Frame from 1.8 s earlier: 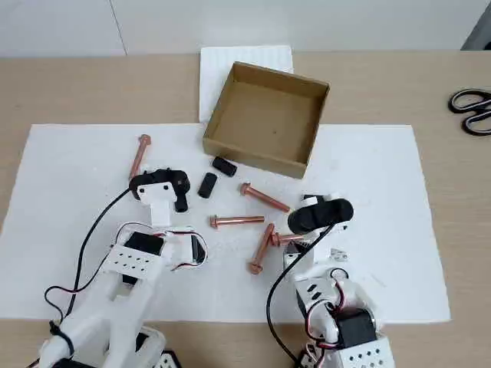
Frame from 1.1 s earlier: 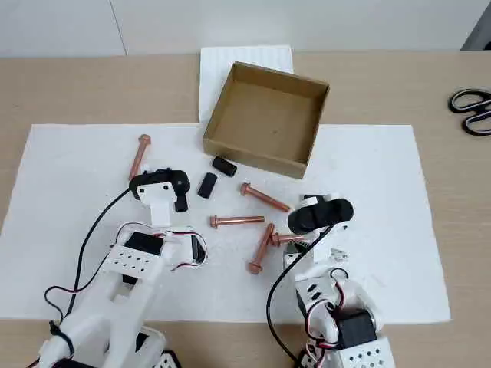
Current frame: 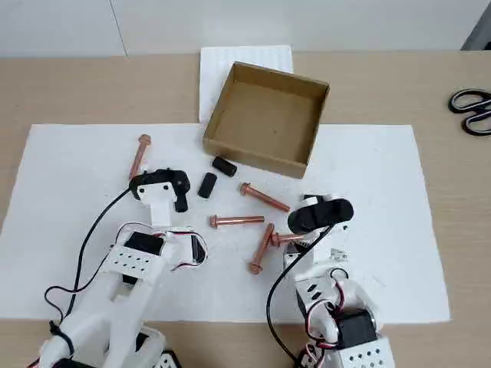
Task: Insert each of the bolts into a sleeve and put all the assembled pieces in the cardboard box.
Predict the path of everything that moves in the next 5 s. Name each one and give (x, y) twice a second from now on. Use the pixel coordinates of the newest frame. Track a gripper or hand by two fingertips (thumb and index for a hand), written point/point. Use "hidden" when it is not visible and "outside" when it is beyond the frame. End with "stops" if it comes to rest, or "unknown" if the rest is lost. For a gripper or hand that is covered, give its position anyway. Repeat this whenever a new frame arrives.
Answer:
cardboard box: (266, 120) (266, 120) (266, 120) (266, 120) (266, 120) (266, 120) (266, 119) (265, 117) (258, 113) stops
left gripper: (164, 227)/(172, 228) (164, 223)/(172, 224) (164, 220)/(172, 221) (164, 216)/(172, 217) (165, 197)/(173, 199) (160, 182)/(168, 184) (138, 182)/(146, 184) (137, 186)/(145, 187) stops
right gripper: (292, 242)/(298, 241) (291, 240)/(298, 239) (291, 238)/(297, 237) (290, 236)/(297, 235) (316, 225)/(323, 223) (340, 216)/(348, 214) (350, 212)/(359, 210) (310, 187)/(317, 183) (304, 186)/(311, 180) (308, 188)/(315, 180) (312, 189)/(318, 178)
human hand: outside outside outside outside outside outside outside (297, 156)/(318, 127) (381, 151)/(384, 125) outside outside

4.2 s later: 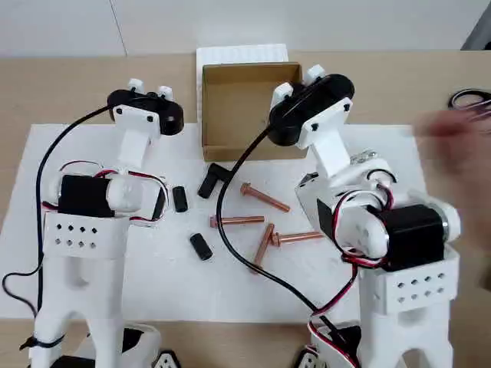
left gripper: (137, 186)/(145, 188) (137, 186)/(145, 188) (137, 186)/(145, 188) (137, 183)/(145, 185) (137, 180)/(145, 181) (138, 174)/(145, 175) (138, 170)/(146, 172) stops
right gripper: (305, 187)/(312, 182) (310, 188)/(316, 180) (314, 189)/(320, 178) (300, 197)/(308, 179) (307, 203)/(314, 182) (314, 206)/(320, 186) (309, 208)/(315, 189) (308, 208)/(313, 192) (309, 207)/(312, 194) (311, 203)/(314, 190) (316, 188)/(320, 175)

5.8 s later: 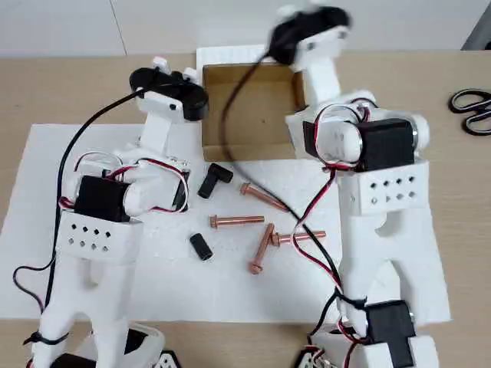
black sleeve: hidden hidden (339, 196) (340, 203) (345, 204) (357, 205) (364, 206) stops
copper bolt: (265, 197) (265, 197) (265, 197) (265, 197) (265, 197) (265, 197) (265, 197) (265, 197) (265, 197) (263, 200) (272, 175)
left gripper: (156, 171)/(164, 173) (174, 151)/(182, 152) (196, 138)/(204, 138) (226, 157)/(236, 158) (232, 167)/(250, 165) (241, 180)/(258, 170) (247, 190)/(263, 174) (248, 195)/(262, 179) (249, 200)/(262, 184) (250, 203)/(258, 191) (259, 174)/(266, 165)
right gripper: (300, 133)/(311, 123) (319, 163)/(331, 160) (334, 188)/(347, 191) (335, 195)/(349, 199) (341, 196)/(354, 200) (352, 198)/(365, 203) (359, 199)/(372, 204) stops

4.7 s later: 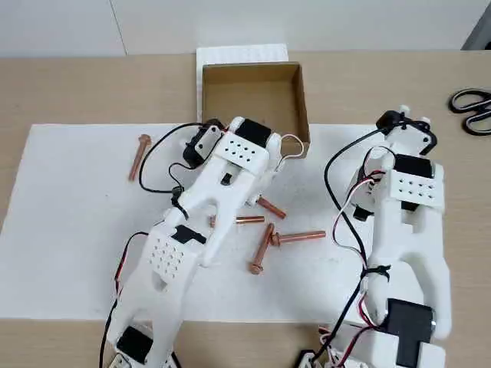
black sleeve: (364, 209) (364, 209) hidden hidden hidden (314, 164) (295, 171) (276, 178) (276, 179) (275, 185) hidden
copper bolt: (262, 202) (279, 157) (215, 104) (179, 89) (192, 87) (222, 84) (248, 77) (275, 71) (228, 68) (202, 113) (239, 140)
left gripper: (251, 202)/(257, 192) (265, 156)/(272, 146) (202, 98)/(211, 92) (168, 81)/(177, 75) (183, 77)/(193, 72) (216, 71)/(227, 70) (243, 68)/(254, 67) (269, 64)/(282, 65) (216, 49)/(228, 46) (187, 92)/(200, 88) (225, 125)/(237, 121)
right gripper: (358, 201)/(371, 206) (358, 201)/(371, 206) (293, 201)/(306, 199) (293, 147)/(306, 143) (305, 128)/(321, 124) (305, 164)/(323, 158) (287, 172)/(304, 165) (269, 180)/(285, 173) (269, 182)/(285, 174) (268, 187)/(284, 179) (247, 199)/(261, 189)

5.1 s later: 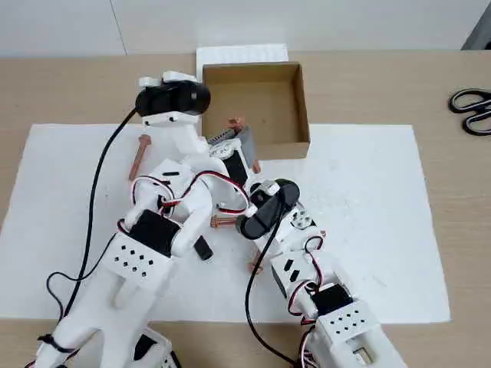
black sleeve: hidden hidden hidden hidden hidden (261, 181) (260, 181) (263, 180) (265, 180) (268, 178) (272, 176)
copper bolt: (246, 145) (245, 147) (245, 148) (244, 149) (244, 149) (246, 145) (248, 139) (250, 142) (251, 145) (254, 147) (259, 148)
left gripper: (232, 131)/(245, 128) (232, 132)/(244, 129) (231, 133)/(244, 130) (231, 134)/(243, 131) (231, 134)/(243, 131) (232, 130)/(244, 127) (235, 125)/(248, 122) (237, 128)/(250, 126) (240, 132)/(253, 130) (244, 135)/(257, 133) (250, 136)/(263, 136)
right gripper: (242, 202)/(256, 191) (242, 199)/(256, 189) (242, 197)/(256, 187) (243, 194)/(258, 184) (250, 189)/(264, 179) (254, 186)/(269, 176) (254, 186)/(269, 175) (256, 185)/(271, 175) (258, 184)/(272, 174) (261, 183)/(276, 173) (265, 181)/(280, 171)

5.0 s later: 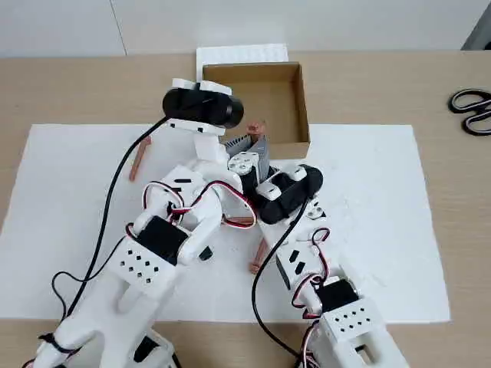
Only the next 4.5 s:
black sleeve: (272, 176) (271, 176) (270, 178) (268, 180) (266, 182) (262, 185) (260, 186) (261, 182) (262, 178) hidden
copper bolt: (259, 148) (259, 142) (257, 146) (256, 150) (254, 150) (251, 150) (249, 148) (251, 143) (250, 120) (267, 119)
left gripper: (250, 136)/(263, 136) (250, 128)/(263, 127) (248, 133)/(261, 132) (247, 138)/(260, 138) (245, 138)/(258, 137) (242, 137)/(255, 136) (240, 135)/(253, 134) (242, 129)/(255, 129) (238, 105)/(253, 103) (255, 102)/(272, 100)
right gripper: (265, 181)/(280, 171) (264, 181)/(279, 172) (263, 182)/(278, 173) (261, 185)/(277, 175) (259, 187)/(274, 177) (255, 189)/(270, 179) (253, 190)/(267, 180) (254, 186)/(269, 176) (255, 181)/(271, 172) (258, 184)/(275, 175)

